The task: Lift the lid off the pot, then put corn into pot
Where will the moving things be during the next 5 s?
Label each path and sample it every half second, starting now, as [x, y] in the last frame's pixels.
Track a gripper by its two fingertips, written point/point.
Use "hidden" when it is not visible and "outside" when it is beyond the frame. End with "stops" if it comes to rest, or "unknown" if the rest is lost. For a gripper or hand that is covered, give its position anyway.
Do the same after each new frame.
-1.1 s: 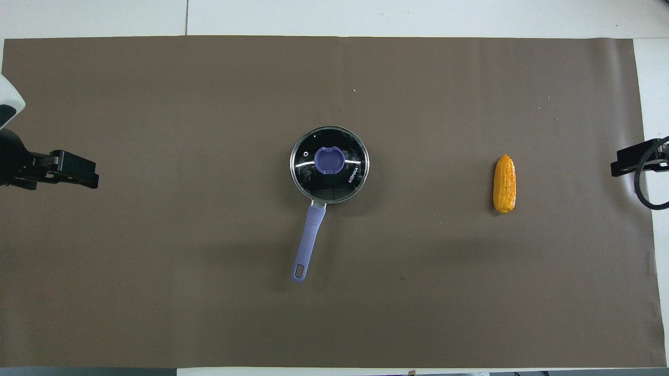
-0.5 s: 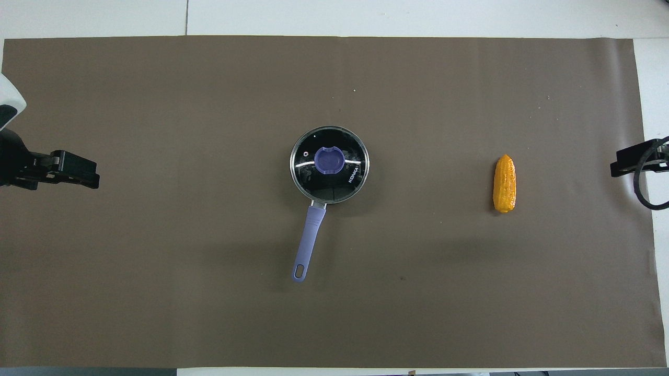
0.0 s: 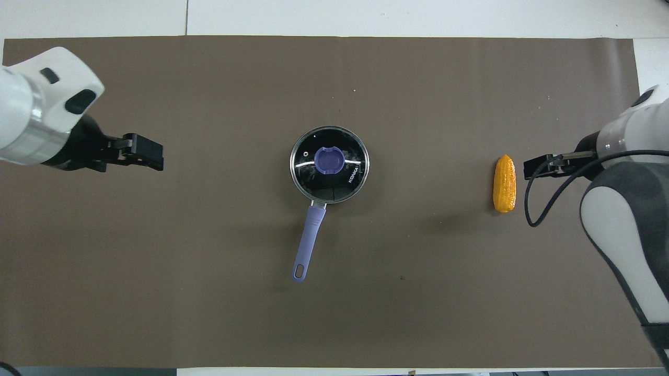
glass lid with purple knob: [329, 164] [329, 164] [329, 164] [329, 164] [329, 164] [329, 164] [329, 164] [285, 153] [223, 140] [133, 141] [105, 171]
yellow corn cob: [505, 184] [505, 184] [505, 184] [503, 184] [503, 172] [496, 160] [488, 153] [448, 149] [398, 144] hidden hidden
robot's left gripper: [157, 164]/[103, 166] [307, 134]/[262, 137] [336, 141]/[292, 141] [342, 149]/[300, 148] [348, 156]/[307, 154] [347, 159]/[311, 156] [344, 160]/[315, 158] [344, 161]/[313, 160] [228, 127]/[194, 133] [111, 139]/[81, 142] [116, 178]/[89, 177]
robot's right gripper: [575, 170]/[528, 173] [530, 190]/[492, 191] [523, 195]/[489, 197] [512, 197]/[496, 198] [530, 177]/[511, 178] [507, 170]/[488, 171] [499, 170]/[480, 171] [465, 164]/[446, 164] [399, 163]/[380, 162] [340, 169]/[323, 168] [337, 176]/[319, 174]

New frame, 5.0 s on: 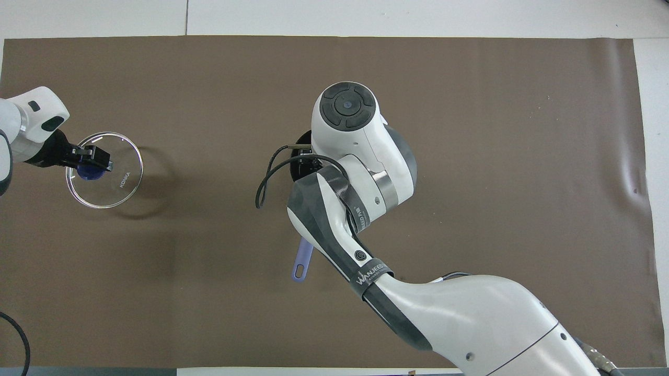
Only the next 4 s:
glass lid with purple knob: [104, 170] [113, 179] [120, 187] stops
robot's left gripper: [114, 176]/[87, 175] [124, 183]/[98, 183] [124, 183]/[99, 182] [127, 181]/[91, 177] [104, 150]/[59, 150] [79, 181]/[25, 184] [87, 187]/[32, 187] [85, 193]/[30, 192] [83, 192]/[27, 192]
robot's right gripper: [337, 174]/[320, 173] [339, 180]/[317, 178] [392, 147]/[350, 141] [582, 125]/[523, 121] [628, 158]/[572, 159] [649, 179]/[593, 179] [653, 177]/[597, 176] [660, 177]/[603, 175] [663, 175]/[606, 174]

